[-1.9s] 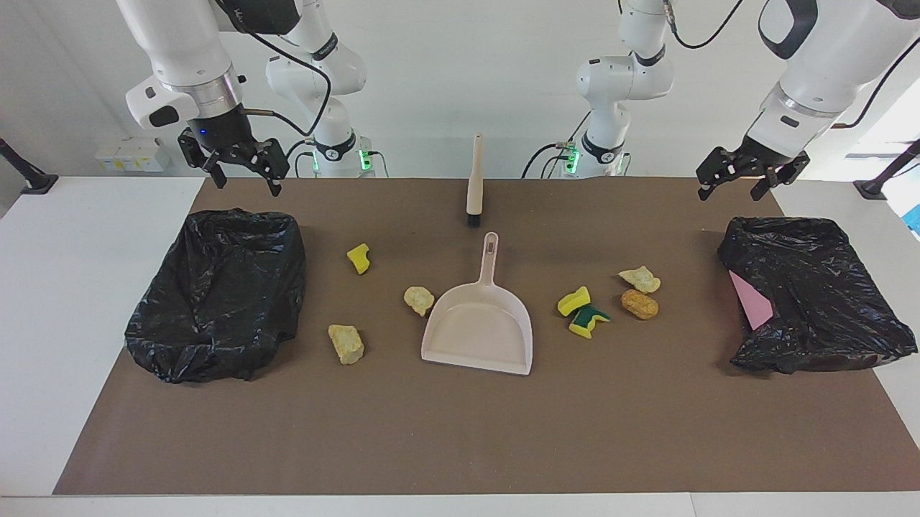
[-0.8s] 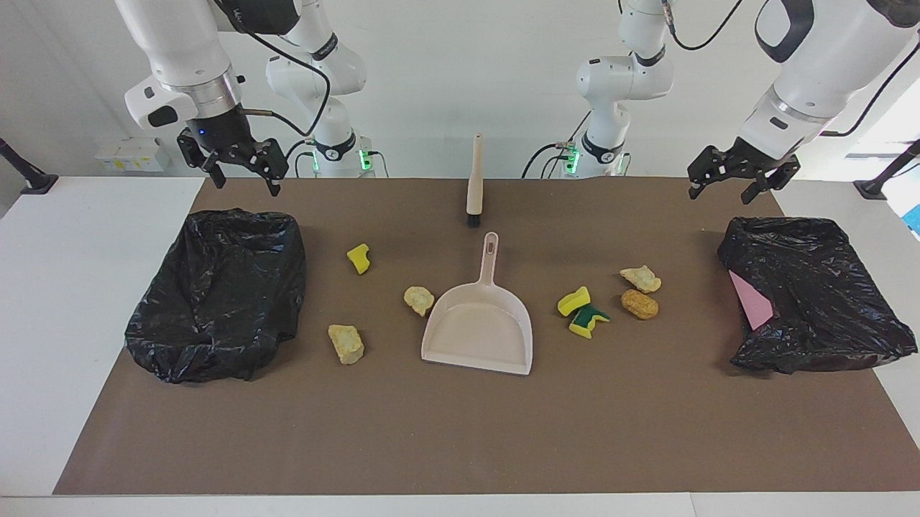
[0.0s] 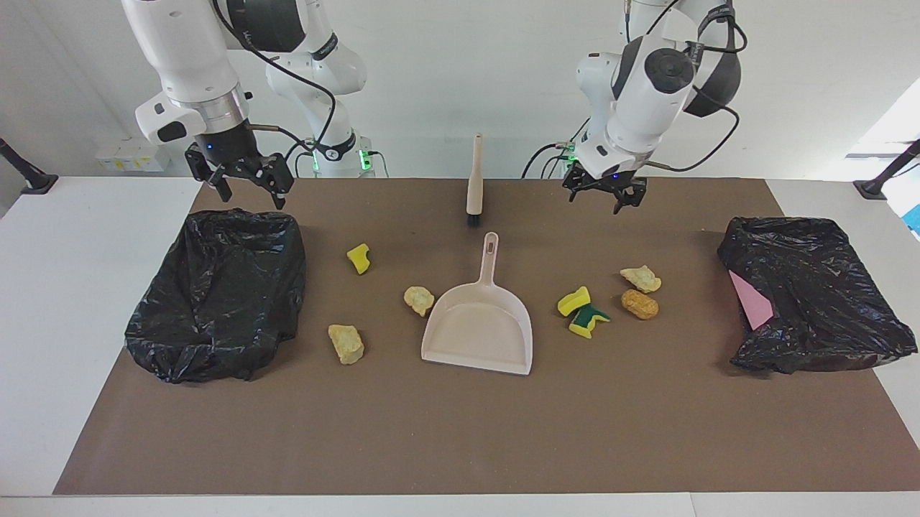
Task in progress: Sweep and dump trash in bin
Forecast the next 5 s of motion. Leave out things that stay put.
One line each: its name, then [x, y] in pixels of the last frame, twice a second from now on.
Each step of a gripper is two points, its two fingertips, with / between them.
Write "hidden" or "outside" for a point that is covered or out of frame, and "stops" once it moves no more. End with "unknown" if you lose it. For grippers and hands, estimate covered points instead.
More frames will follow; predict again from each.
pink dustpan: [479, 319] [479, 319] [479, 319] [479, 319] [479, 319] [478, 319] [476, 321] [500, 312] [495, 304] [489, 300] [479, 295]
beige hand brush: [474, 182] [474, 182] hidden hidden hidden hidden hidden [490, 184] [527, 209] [540, 215] [625, 242]
robot's left gripper: [567, 199]/[608, 210] [510, 182]/[546, 191] [462, 161]/[494, 169] [463, 159]/[494, 166] [466, 161]/[491, 167] [470, 164]/[487, 167] [475, 166]/[487, 168] [484, 169]/[492, 170] [520, 186]/[529, 186] [573, 212]/[582, 211] [637, 229]/[646, 227]
robot's right gripper: [232, 201]/[282, 209] [335, 234]/[382, 239] [411, 259]/[454, 265] [466, 269]/[505, 275] [472, 263]/[510, 269] [482, 268]/[497, 270] [480, 268]/[493, 270] [467, 261]/[480, 258] [438, 272]/[446, 263] [420, 277]/[424, 266] [432, 279]/[435, 269]

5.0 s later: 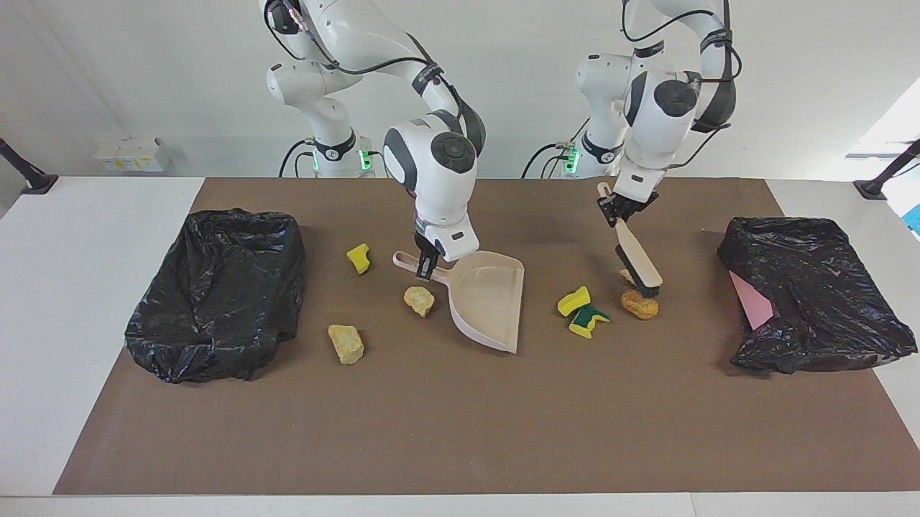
pink dustpan: [479, 294] [490, 287] [492, 286] stops
beige hand brush: [631, 244] [681, 253] [662, 281] [620, 294] [550, 282] [540, 278] [600, 261] [648, 256] [616, 258] [540, 263] [542, 266]
yellow sponge piece: [574, 300] [574, 300] [574, 300] [562, 293] [520, 267] [507, 265] stops
green and yellow sponge piece: [588, 320] [588, 320] [588, 320] [569, 314] [499, 289] [486, 290] [486, 292] [490, 289] [487, 287] [483, 283] [481, 280]
orange-brown lump: [640, 303] [640, 303] [634, 304] [599, 302] [523, 289] [513, 291] [513, 292] [516, 289] [513, 286] [503, 284] [500, 286]
pale yellow wedge-shaped scrap: [640, 279] [640, 279] [635, 279] [624, 281] [624, 280] [624, 280] [624, 280] [624, 280] [604, 291] [524, 289] [521, 293]
robot's left gripper: [641, 230]/[650, 227] [653, 245]/[662, 243] [646, 267]/[655, 266] [591, 272]/[601, 273] [532, 255]/[542, 257] [540, 248]/[550, 248] [607, 237]/[616, 235] [632, 234]/[640, 230] [585, 241]/[594, 239] [528, 238]/[537, 239] [539, 246]/[548, 247]

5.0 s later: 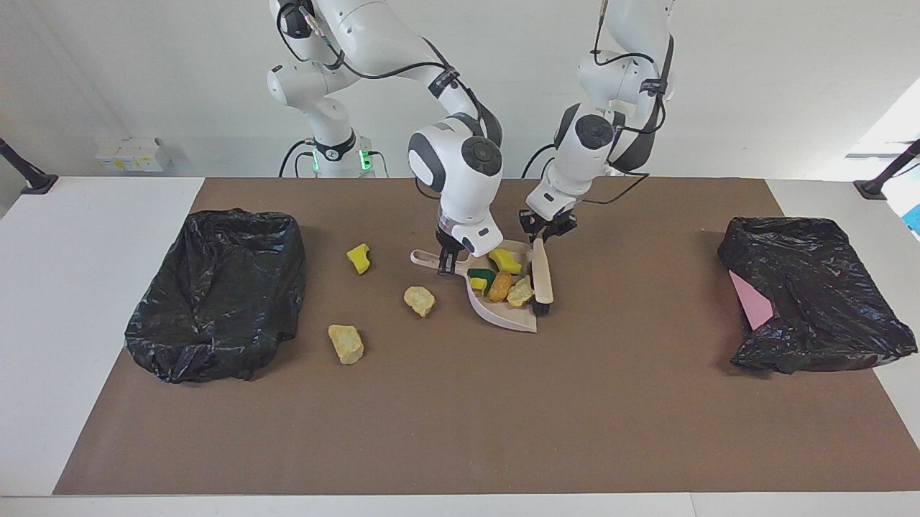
pink dustpan: [493, 280] [486, 282] [482, 280] [480, 276] [478, 275] [476, 274] [476, 274] [474, 276] [431, 271] [320, 259] [209, 252]
beige hand brush: [540, 266] [564, 271] [575, 273] [574, 273] [558, 272] [519, 253] [521, 250] [549, 239] [543, 234] [523, 222] [510, 214]
yellow sponge piece: [505, 260] [497, 263] [491, 261] [488, 259] [485, 257] [483, 255] [483, 254] [483, 256] [443, 251] [340, 237] [235, 231]
green and yellow sponge piece: [482, 280] [476, 285] [472, 284] [470, 282] [469, 280] [466, 271] [466, 269] [464, 270] [422, 267] [314, 256] [204, 250]
orange-brown lump: [500, 286] [498, 289] [496, 288] [494, 285] [491, 283] [485, 279] [486, 279] [485, 280] [442, 277] [335, 264] [228, 257]
pale yellow wedge-shaped scrap: [520, 292] [534, 305] [540, 312] [539, 312] [539, 312] [502, 302] [494, 300] [493, 301] [453, 298] [345, 285] [236, 280]
robot's left gripper: [537, 245]/[546, 246] [563, 255]/[572, 254] [559, 253]/[568, 252] [557, 252]/[567, 252] [537, 240]/[546, 243] [513, 223]/[523, 226] [534, 219]/[544, 221] [533, 206]/[543, 205] [503, 196]/[512, 195] [492, 197]/[512, 195] [513, 232]/[545, 227]
robot's right gripper: [442, 275]/[443, 264] [439, 275]/[441, 264] [425, 277]/[426, 265] [426, 276]/[426, 264] [424, 275]/[424, 263] [424, 274]/[424, 263] [424, 274]/[424, 263] [412, 276]/[413, 265] [321, 265]/[323, 252] [209, 256]/[213, 243] [128, 251]/[132, 239]

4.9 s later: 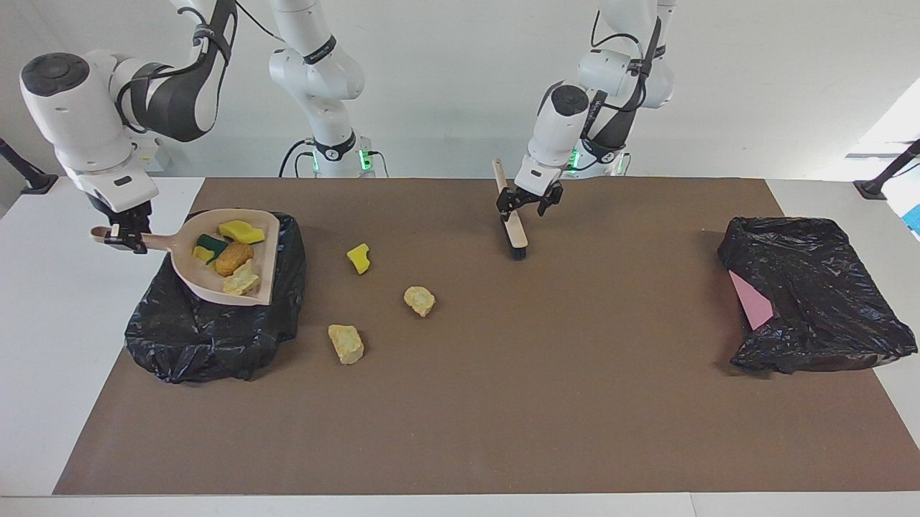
pink dustpan: [216, 253] [187, 251] [184, 253] [192, 243] [173, 223] [158, 209] [161, 207] [211, 230] [255, 253] [372, 303] [470, 330]
yellow sponge piece: [241, 231] [213, 231] [217, 234] [255, 238] [251, 239] [250, 240] [252, 240] hidden hidden [252, 240] [252, 240]
green and yellow sponge piece: [210, 250] [183, 250] [183, 250] [216, 244] [207, 230] [214, 233] [224, 241] hidden hidden [224, 241] [224, 241]
orange-brown lump: [233, 257] [209, 258] [213, 261] [248, 257] [244, 261] [241, 263] [241, 263] hidden hidden [241, 263] [241, 263]
pale yellow wedge-shaped scrap: [240, 280] [220, 281] [220, 284] [262, 282] [263, 281] [263, 281] [263, 281] hidden hidden [263, 281] [263, 281]
robot's left gripper: [505, 221]/[537, 216] [541, 264]/[576, 262] [591, 261]/[632, 262] [639, 251]/[682, 250] [677, 235]/[724, 236] [695, 217]/[747, 219] [694, 215]/[745, 217] [688, 214]/[739, 216] stops
robot's right gripper: [138, 251]/[143, 239] [114, 250]/[116, 237] [113, 243]/[116, 229] [129, 216]/[134, 203] [105, 187]/[111, 174] [102, 168]/[109, 156] [87, 154]/[94, 142] [146, 177]/[155, 167] [236, 213]/[249, 206] [371, 245]/[386, 243] [460, 268]/[475, 268]

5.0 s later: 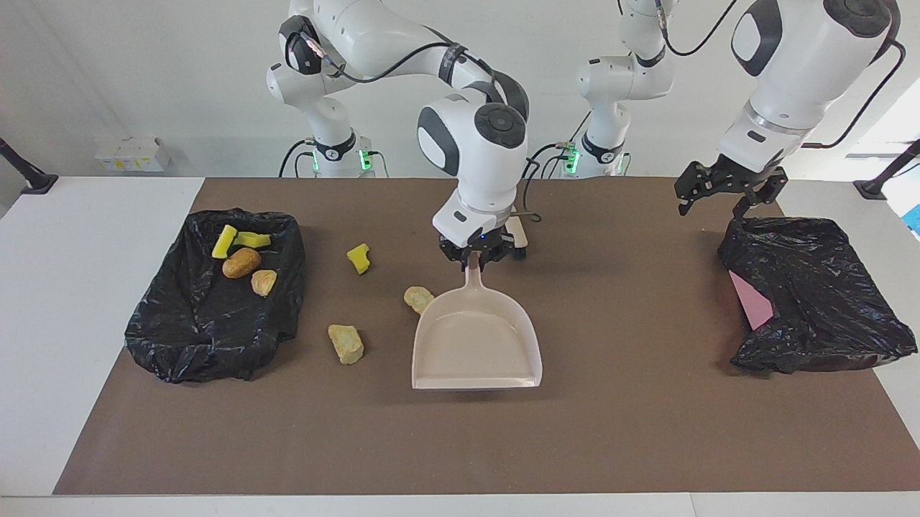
pink dustpan: [476, 332] [500, 342] [524, 346] stops
beige hand brush: [510, 214] hidden hidden hidden hidden [510, 214] [510, 214] [510, 214] [510, 214] [510, 214] [477, 204]
robot's left gripper: [686, 212]/[736, 215] [686, 212]/[737, 215] [686, 212]/[737, 215] [686, 212]/[737, 215] [684, 212]/[735, 215] [652, 232]/[701, 237] [566, 265]/[611, 271] [510, 278]/[550, 285] [504, 279]/[543, 284] [505, 283]/[539, 287] [515, 287]/[528, 289]
robot's right gripper: [464, 269]/[479, 270] [503, 284]/[516, 284] [513, 287]/[526, 287] [508, 287]/[529, 286] [501, 253]/[536, 251] [492, 182]/[524, 178] [486, 176]/[514, 171] [489, 187]/[515, 182] [496, 185]/[511, 182] [500, 184]/[509, 182] [472, 169]/[482, 169]

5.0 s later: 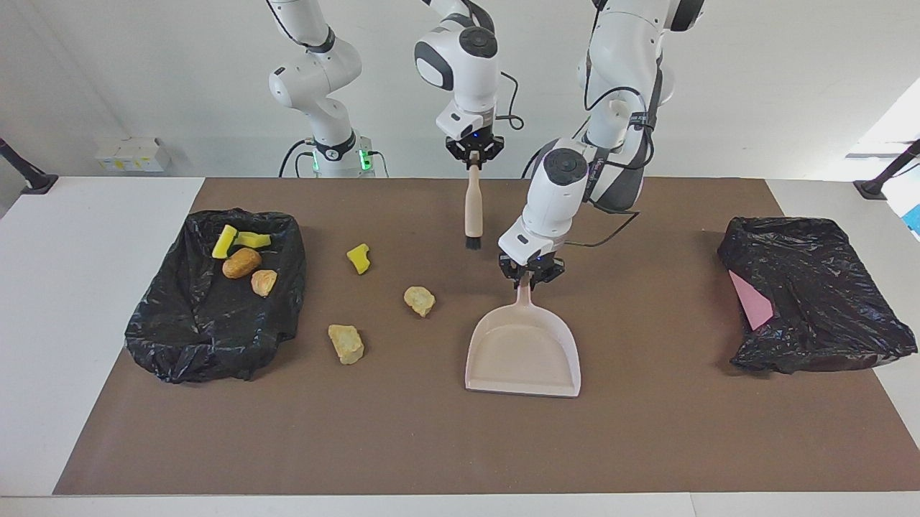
pink dustpan: [523, 346] [559, 342] [575, 320] [573, 305] [542, 288] [516, 279] [510, 281] [511, 284] stops
beige hand brush: [473, 203] [394, 212] [356, 219] [342, 229] [365, 250] [398, 281] [441, 284] [466, 271] [426, 287] [339, 318] [324, 328]
small yellow sponge piece: [358, 258] [358, 258] [358, 258] [358, 258] [379, 268] [418, 282] [464, 278] [496, 270] [507, 273] stops
pale yellow rounded scrap: [418, 300] [418, 300] [418, 300] [418, 300] [418, 300] [430, 305] [468, 303] [492, 300] stops
robot's left gripper: [515, 287]/[528, 289] [564, 283]/[577, 287] [616, 261]/[629, 268] [614, 257]/[624, 267] [573, 247]/[578, 257] [561, 250]/[566, 261] [557, 255]/[562, 265] stops
robot's right gripper: [468, 168]/[477, 168] [404, 177]/[413, 180] [358, 187]/[368, 191] [360, 196]/[369, 200] [393, 228]/[402, 231] [412, 259]/[422, 261] [422, 257]/[432, 256] [464, 230]/[474, 228] [420, 247]/[431, 247] [340, 274]/[352, 275] [305, 284]/[317, 283]

